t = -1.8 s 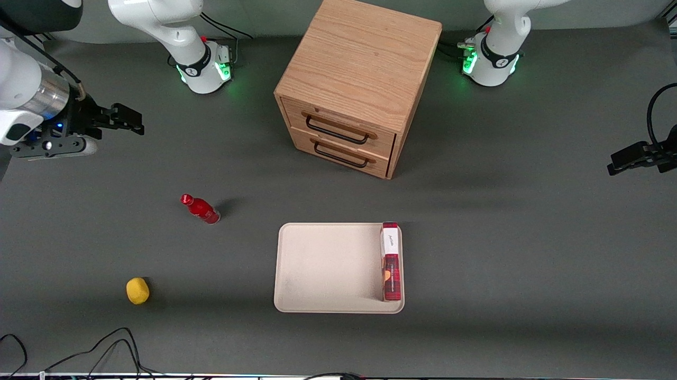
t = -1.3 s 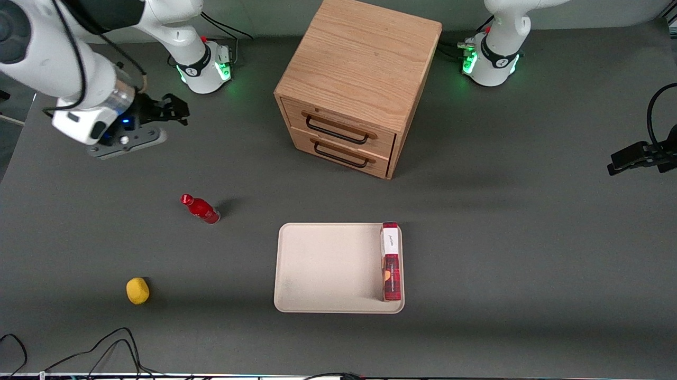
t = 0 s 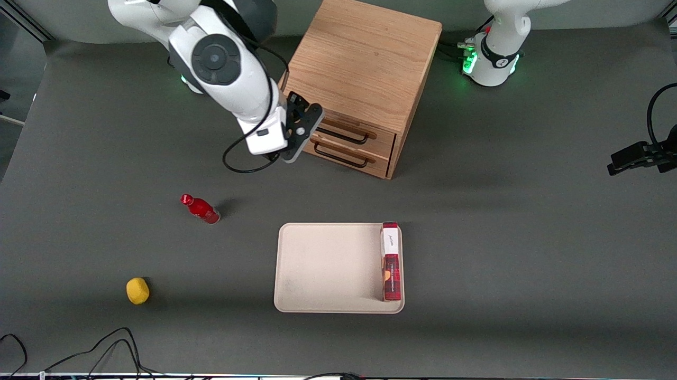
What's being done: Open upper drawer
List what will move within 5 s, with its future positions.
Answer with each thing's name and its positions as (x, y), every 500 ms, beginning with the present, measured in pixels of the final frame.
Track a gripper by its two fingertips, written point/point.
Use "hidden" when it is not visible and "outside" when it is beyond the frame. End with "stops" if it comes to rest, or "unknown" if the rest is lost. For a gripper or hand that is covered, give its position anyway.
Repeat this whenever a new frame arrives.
gripper: (283, 151)/(303, 121) (306, 159)/(321, 127) (309, 162)/(324, 129) (310, 152)/(328, 120) (319, 154)/(336, 123) (321, 157)/(337, 126) (321, 161)/(337, 131) (323, 162)/(338, 132) stops

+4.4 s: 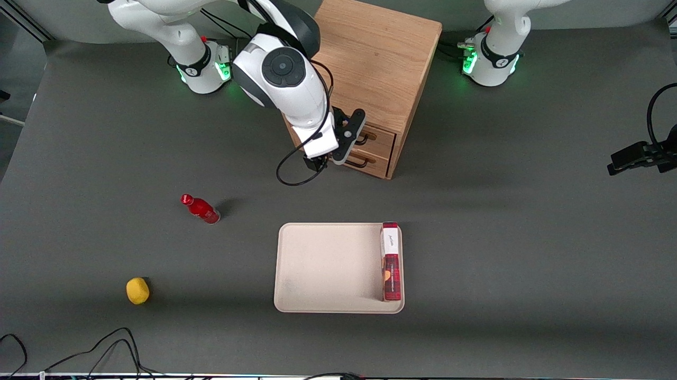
wooden upper drawer with black handle: (352, 97) (351, 99) (351, 101) (350, 102) (350, 103) (348, 106) (347, 108) (345, 113) (343, 119) (342, 123) (340, 127)
gripper: (324, 165)/(340, 136) (325, 165)/(340, 136) (325, 167)/(341, 138) (324, 173)/(339, 145) (324, 175)/(339, 146) (324, 179)/(339, 151) (324, 182)/(339, 154) (321, 188)/(337, 160) (318, 196)/(335, 168) (316, 200)/(334, 171) (311, 205)/(330, 177)

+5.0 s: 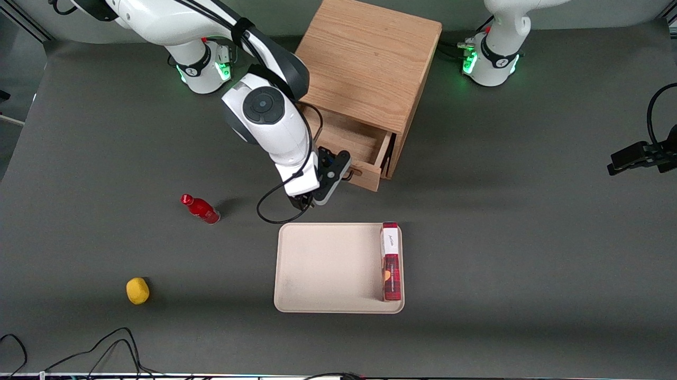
wooden upper drawer with black handle: (340, 127) (336, 133) (334, 138) (332, 142) (330, 146) (327, 151) (324, 155) stops
gripper: (311, 205)/(330, 177) (307, 212)/(326, 184) (303, 217)/(323, 189) (302, 221)/(321, 193) (298, 226)/(318, 198) (293, 232)/(314, 203) (289, 235)/(310, 207) (284, 238)/(305, 210) (282, 237)/(303, 209) (278, 234)/(300, 205) (279, 223)/(300, 194)

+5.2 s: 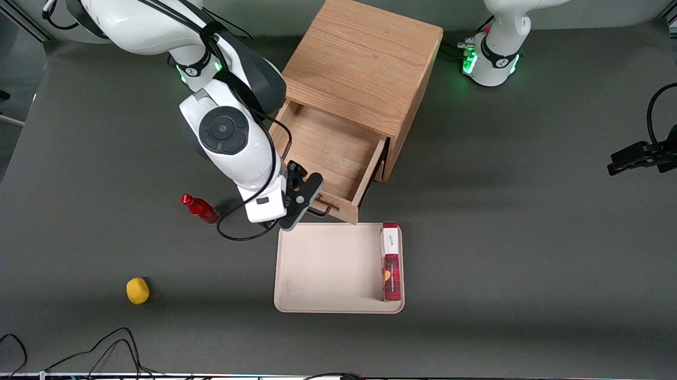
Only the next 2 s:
gripper: (278, 219)/(299, 189) (254, 197)/(279, 167) (191, 185)/(225, 160) (145, 168)/(185, 156) (95, 158)/(135, 150)

